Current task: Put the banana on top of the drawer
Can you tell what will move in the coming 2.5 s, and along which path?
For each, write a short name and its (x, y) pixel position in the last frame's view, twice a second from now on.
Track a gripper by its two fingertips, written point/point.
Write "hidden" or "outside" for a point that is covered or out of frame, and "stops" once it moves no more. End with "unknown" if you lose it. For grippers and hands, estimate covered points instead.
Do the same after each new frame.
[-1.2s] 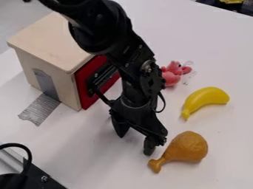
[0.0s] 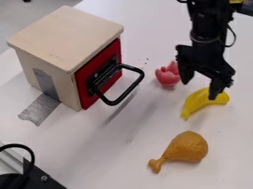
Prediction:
yellow toy banana: (204, 100) (190, 80) (176, 60) (149, 37) (88, 33) (66, 36)
black robot gripper: (185, 83)/(212, 99) (172, 70)/(197, 84) (160, 56)/(182, 68) (134, 39)/(155, 49) (73, 34)/(95, 43) (50, 37)/(75, 45)

